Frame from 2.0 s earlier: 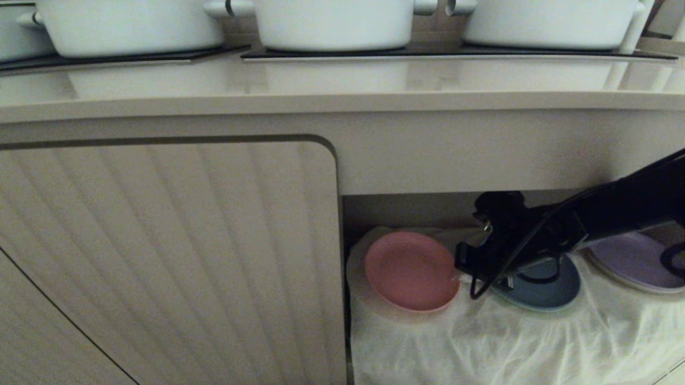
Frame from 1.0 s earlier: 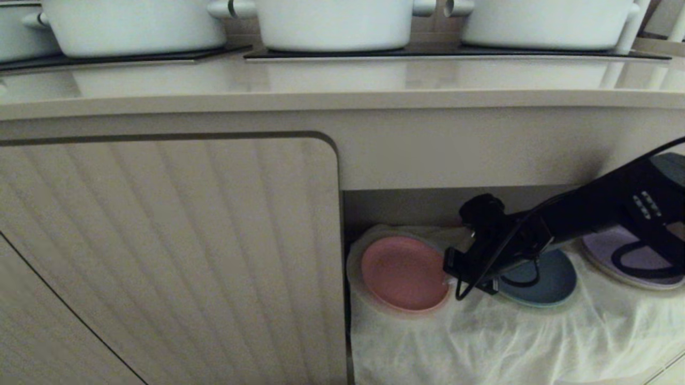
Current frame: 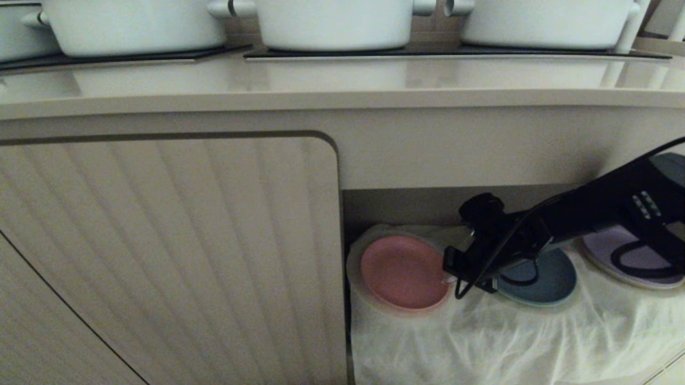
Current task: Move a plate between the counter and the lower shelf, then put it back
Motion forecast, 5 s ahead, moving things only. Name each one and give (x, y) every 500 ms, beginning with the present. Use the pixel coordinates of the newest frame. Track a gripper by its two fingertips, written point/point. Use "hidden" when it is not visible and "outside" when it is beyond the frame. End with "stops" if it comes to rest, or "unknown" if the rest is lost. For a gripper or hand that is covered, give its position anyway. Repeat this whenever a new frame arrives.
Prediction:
robot's right gripper: (446, 283)/(450, 285) (435, 277)/(460, 288) (435, 272)/(470, 289) (442, 276)/(484, 295) (455, 280)/(500, 301) (472, 299)/(522, 321) (490, 318)/(545, 341) (514, 339)/(569, 362) (550, 363)/(558, 366) (565, 378)/(567, 379) (583, 370)/(585, 370)

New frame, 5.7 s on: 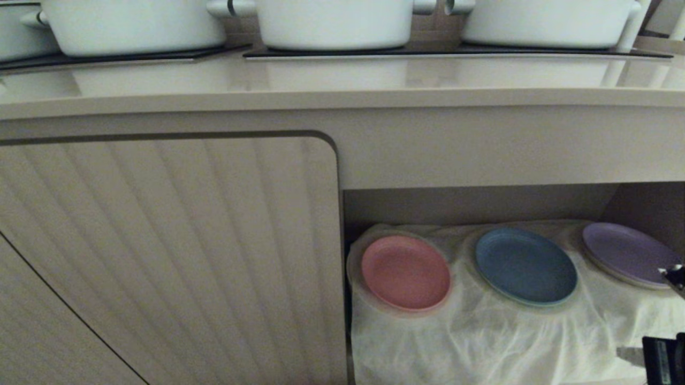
robot's right gripper: (622, 357)/(624, 357) (648, 376)/(650, 376) outside outside outside outside outside outside outside outside (684, 375)/outside

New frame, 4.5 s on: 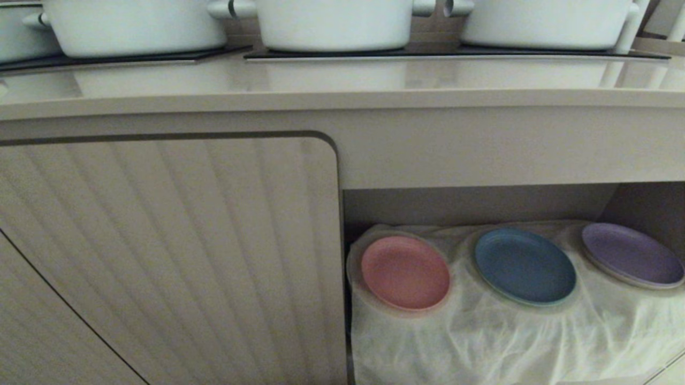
robot's right gripper: outside (680, 373)/(683, 372) (611, 363)/(613, 361) (560, 370)/(561, 369) (527, 352)/(528, 351) (488, 332)/(490, 332) (462, 313)/(463, 313) (446, 301)/(461, 296) (442, 297)/(472, 290) (433, 289)/(468, 284) (425, 284)/(461, 279)

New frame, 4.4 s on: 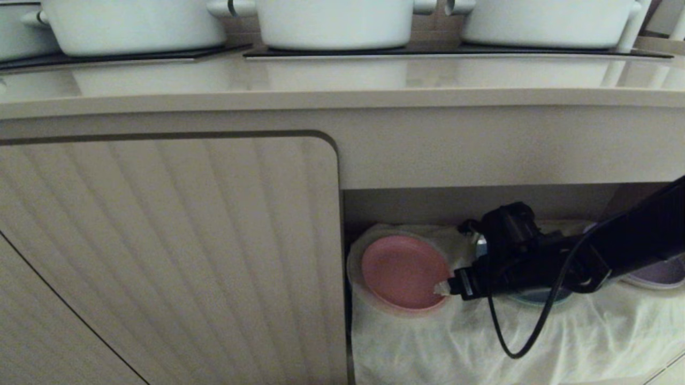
robot's right gripper: (436, 292)/(470, 285) (426, 283)/(462, 278) (420, 284)/(456, 279) (412, 284)/(448, 279) (417, 280)/(453, 276) (417, 272)/(453, 268) (416, 276)/(452, 272) (416, 278)/(452, 273) (415, 280)/(452, 275) (423, 282)/(444, 280) (434, 280)/(438, 280)

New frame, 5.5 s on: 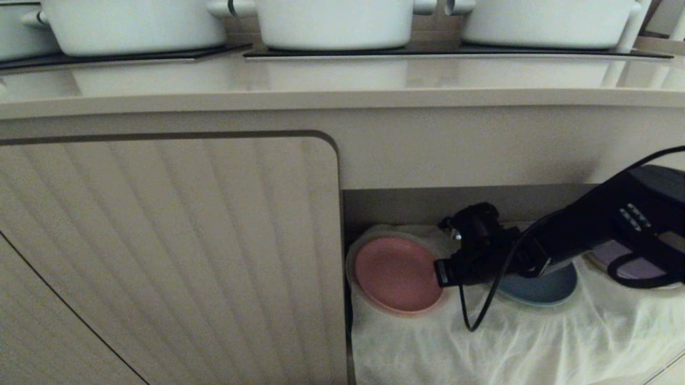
pink plate: (399, 276) (410, 281) (421, 298) (433, 316) (445, 329) (461, 346) (489, 368) (517, 383) (532, 384) stops
robot's right gripper: (437, 282)/(441, 281) (451, 290)/(455, 289) (463, 291)/(465, 290) (476, 302)/(479, 302) (489, 310)/(491, 309) (506, 326)/(509, 326) (543, 360)/(546, 359) outside outside outside outside

